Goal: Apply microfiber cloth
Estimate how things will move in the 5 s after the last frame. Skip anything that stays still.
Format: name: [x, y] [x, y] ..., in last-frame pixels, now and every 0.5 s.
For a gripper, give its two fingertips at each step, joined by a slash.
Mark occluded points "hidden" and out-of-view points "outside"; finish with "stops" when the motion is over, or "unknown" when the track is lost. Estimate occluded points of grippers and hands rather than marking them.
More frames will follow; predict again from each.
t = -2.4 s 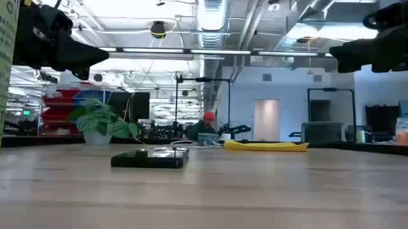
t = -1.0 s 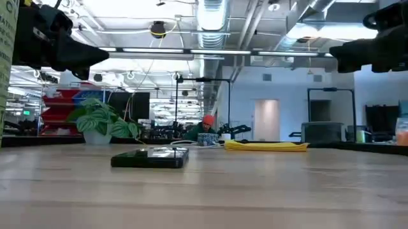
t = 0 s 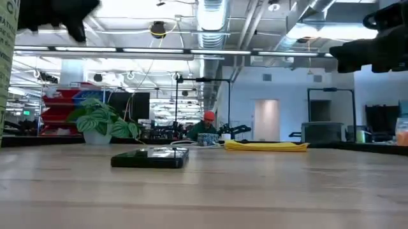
spray cleaner bottle: [5, 67] [5, 67] [5, 67] [5, 67] [5, 67] [5, 67] [7, 71] [10, 76] [7, 74] [29, 70] [70, 56]

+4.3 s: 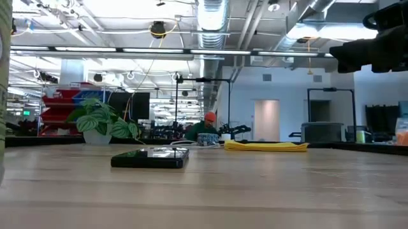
spray cleaner bottle: [3, 71] [69, 68] [59, 45] hidden [62, 58] [71, 78] [72, 84] stops
left gripper: outside outside outside outside outside [66, 14]/[85, 11] [68, 18]/[88, 21] [72, 19]/[95, 23] [98, 13]/[105, 13] [136, 6]/[116, 2] [141, 17]/[135, 4]
right gripper: [330, 50]/[339, 71] [330, 50]/[339, 71] [330, 50]/[339, 71] [330, 50]/[339, 71] [330, 50]/[339, 71] [330, 50]/[339, 71] [330, 50]/[339, 71] [330, 50]/[339, 71] [327, 52]/[339, 71] [323, 54]/[339, 71] [318, 49]/[328, 53]

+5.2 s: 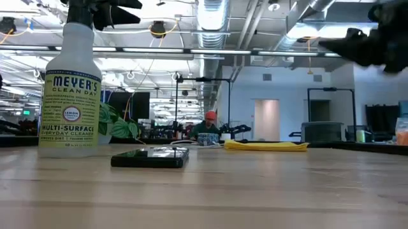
yellow microfiber cloth: [266, 146] [266, 146] [266, 146] [266, 146] [265, 146] [274, 127] [285, 128] [294, 149] [295, 149] [296, 151] [291, 153]
left gripper: [140, 21]/[142, 6] [137, 27]/[134, 28] [134, 37]/[127, 43] [130, 57]/[122, 63] [124, 66]/[117, 72] [125, 65]/[117, 71] [124, 64]/[117, 70] [123, 62]/[116, 70] [122, 66]/[114, 73] stops
right gripper: [319, 43]/[326, 46] [302, 11]/[306, 28] [266, 41]/[278, 44] [264, 116]/[268, 117] [258, 146]/[261, 145] [264, 117]/[268, 118] [271, 120]/[275, 120] [269, 144]/[274, 144] [248, 122]/[252, 122] [241, 138]/[245, 138] [238, 148]/[235, 144]

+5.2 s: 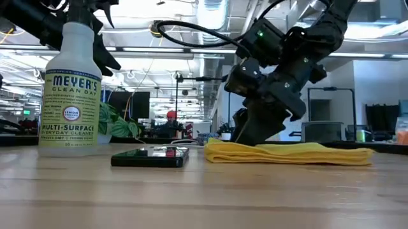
spray cleaner bottle: [73, 86] [73, 86] [73, 86] [71, 86] [71, 86] [72, 85] [70, 79] [72, 56] [58, 39] [30, 55] [36, 60]
left gripper: [120, 68]/[113, 75] [121, 32]/[115, 43] [104, 14]/[95, 16] [90, 13]/[76, 8] [88, 11]/[71, 7] [86, 6]/[69, 3] [86, 13]/[66, 13] outside outside outside outside
right gripper: [237, 149]/[229, 144] [249, 149]/[241, 144] [233, 133]/[232, 131] [222, 118]/[227, 119] [222, 115]/[228, 116] [224, 111]/[229, 112] [226, 106]/[231, 108] [223, 101]/[229, 103] [222, 100]/[228, 103] stops

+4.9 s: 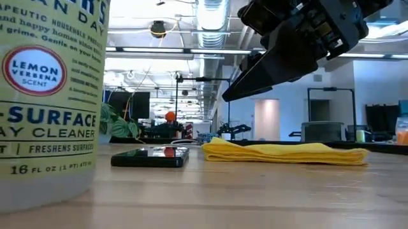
black smartphone: [152, 158] [152, 158] [152, 158] [154, 156] [165, 150] [174, 149] [193, 151] [177, 148] [154, 147] stops
left gripper: outside outside outside outside [125, 117]/[120, 118] [153, 136]/[145, 139] [183, 145]/[169, 151] [185, 142]/[171, 148] [175, 141]/[163, 144] [140, 114]/[133, 118] [121, 145]/[113, 144]
right gripper: [222, 97]/[228, 100] [221, 97]/[226, 100] [200, 107]/[231, 113] [155, 128]/[203, 134] [174, 119]/[204, 123] [191, 127]/[200, 137] [182, 132]/[198, 144] [189, 136]/[195, 148] [193, 144]/[196, 149] [193, 142]/[196, 149] [182, 133]/[192, 148]

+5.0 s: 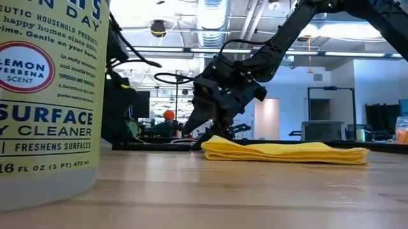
black smartphone: [152, 146] [160, 146] [164, 146] [158, 146] [152, 146] [167, 146] [176, 146] [183, 145] [184, 136] [181, 127] [175, 134]
left gripper: [121, 145]/[113, 144] [129, 146]/[121, 145] [139, 137]/[131, 138] [143, 126]/[136, 128] [140, 125]/[133, 126] [138, 145]/[131, 145] [146, 150]/[138, 149] [157, 151]/[147, 150] [160, 149]/[151, 149] [164, 143]/[156, 144] [171, 133]/[162, 136]
right gripper: [182, 133]/[192, 148] [182, 134]/[193, 149] [186, 135]/[204, 146] [187, 135]/[205, 145] [184, 133]/[197, 147] [184, 132]/[197, 146] [191, 135]/[206, 146] [191, 137]/[208, 145] [191, 123]/[201, 137] [188, 109]/[191, 129] [188, 122]/[194, 135]

